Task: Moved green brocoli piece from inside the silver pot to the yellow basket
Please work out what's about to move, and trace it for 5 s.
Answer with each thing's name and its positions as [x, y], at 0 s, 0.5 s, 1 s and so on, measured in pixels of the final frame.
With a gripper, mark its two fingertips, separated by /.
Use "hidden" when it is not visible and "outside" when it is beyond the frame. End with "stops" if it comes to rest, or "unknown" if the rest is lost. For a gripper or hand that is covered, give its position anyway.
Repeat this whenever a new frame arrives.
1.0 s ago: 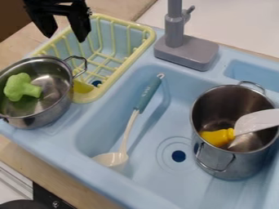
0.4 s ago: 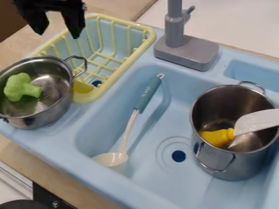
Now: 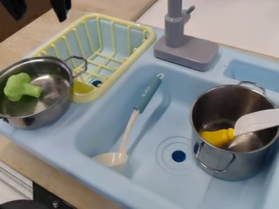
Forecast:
green toy broccoli: [21, 87] [21, 87] [21, 87] [21, 87] [22, 88] [27, 90] [32, 91] [31, 91] [30, 91] [29, 55] [28, 18]
black robot gripper: [18, 20]/[61, 21] [3, 51]/[32, 55] [0, 74]/[39, 82] [1, 81]/[43, 87] [3, 86]/[46, 89] [7, 92]/[52, 95] [11, 96]/[55, 96] [10, 103]/[54, 100] [14, 102]/[51, 101] [12, 66]/[50, 64] [11, 31]/[50, 26]

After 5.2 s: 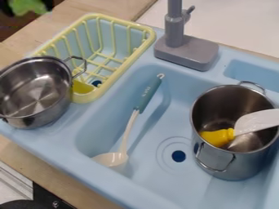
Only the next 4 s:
green toy broccoli: [27, 3] [61, 15] [95, 27] [105, 45] [112, 58] [112, 65] [109, 69] stops
black robot gripper: [10, 17]/[49, 11] [48, 28]/[81, 22] [85, 40]/[112, 34] [95, 56]/[121, 48] [101, 69]/[128, 57] [97, 72]/[127, 58] [84, 54]/[119, 48] [78, 35]/[116, 29] [63, 27]/[104, 23]

